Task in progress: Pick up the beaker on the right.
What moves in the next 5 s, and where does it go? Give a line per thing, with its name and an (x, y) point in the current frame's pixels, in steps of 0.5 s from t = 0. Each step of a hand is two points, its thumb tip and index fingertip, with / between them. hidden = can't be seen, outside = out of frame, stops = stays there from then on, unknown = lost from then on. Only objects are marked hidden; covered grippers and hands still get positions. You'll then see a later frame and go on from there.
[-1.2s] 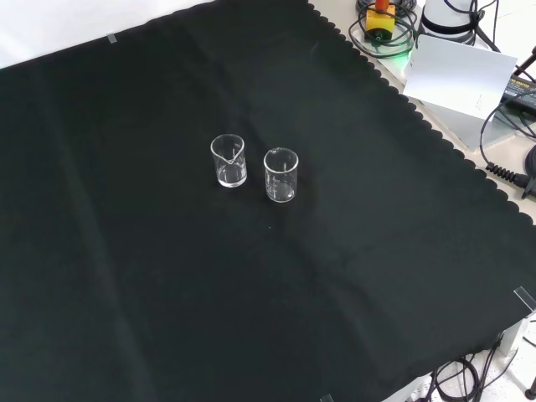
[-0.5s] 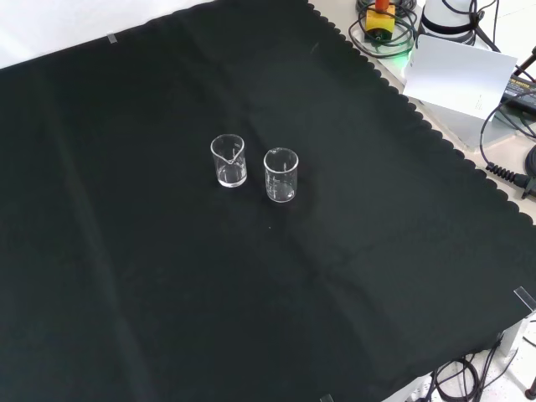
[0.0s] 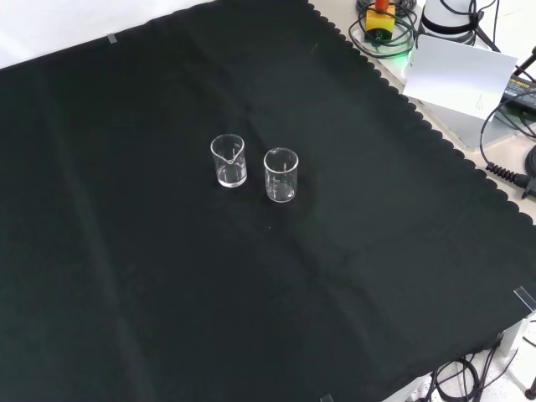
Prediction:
white and black robot hand: outside outside outside outside (242, 92)/(172, 87) (241, 105)/(172, 104) (240, 118)/(173, 121) (253, 121)/(187, 129) (258, 127)/(194, 136) (255, 140)/(195, 147) (254, 148)/(196, 157)

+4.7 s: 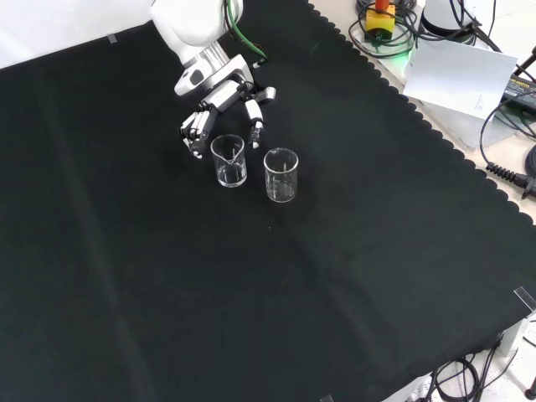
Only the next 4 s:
clear glass beaker with spout: (229, 161) (229, 161) (229, 161) (229, 161) (227, 160) (227, 161) (230, 160) (228, 155) (223, 134)
white and black robot hand: (255, 146)/(196, 153) (253, 149)/(197, 159) (253, 153)/(197, 162) (254, 157)/(198, 166) (250, 158)/(199, 164) (249, 161)/(204, 167) (254, 161)/(209, 166) (252, 158)/(207, 162) (249, 135)/(203, 141)

